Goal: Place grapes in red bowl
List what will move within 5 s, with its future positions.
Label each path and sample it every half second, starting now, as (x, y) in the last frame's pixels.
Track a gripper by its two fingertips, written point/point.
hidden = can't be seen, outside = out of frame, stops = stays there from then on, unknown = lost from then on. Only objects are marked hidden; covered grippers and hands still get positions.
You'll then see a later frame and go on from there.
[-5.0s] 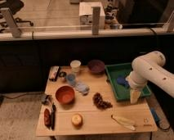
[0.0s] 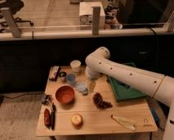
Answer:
robot's right gripper: (90, 91)/(87, 74) (89, 90)/(86, 74) (87, 90)/(84, 74) (86, 90)/(83, 74) (84, 89)/(82, 74) (83, 90)/(81, 74) (86, 93)/(84, 77) (91, 98)/(89, 82) (97, 104)/(96, 88) (99, 108)/(100, 92) (99, 109)/(102, 94)

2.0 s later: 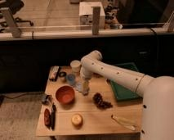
bunch of dark red grapes: (101, 102) (101, 102) (101, 102) (101, 102) (101, 102) (101, 102) (101, 102) (99, 101) (97, 100) (94, 99) (92, 98)
robot's right gripper: (84, 89)/(82, 74) (83, 90)/(81, 74) (86, 93)/(84, 77) (91, 98)/(89, 82) (97, 104)/(96, 88) (99, 108)/(100, 92) (99, 109)/(102, 94) (99, 104)/(101, 99) (100, 102)/(100, 101) (99, 99)/(99, 97) (97, 97)/(98, 95)

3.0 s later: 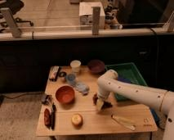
bunch of dark red grapes: (101, 102) (99, 101) (97, 100) (94, 99) (92, 98) (89, 97) (87, 96) (84, 95) (82, 94) (79, 93) (77, 92)
robot's right gripper: (99, 109)/(102, 94) (99, 104)/(101, 99) (100, 102)/(100, 101) (99, 99)/(99, 97) (97, 97)/(98, 95) (95, 96)/(96, 93) (94, 98)/(96, 90) (92, 93)/(93, 92) (86, 92)/(86, 90) (83, 91)/(83, 90) (78, 91)/(78, 90)

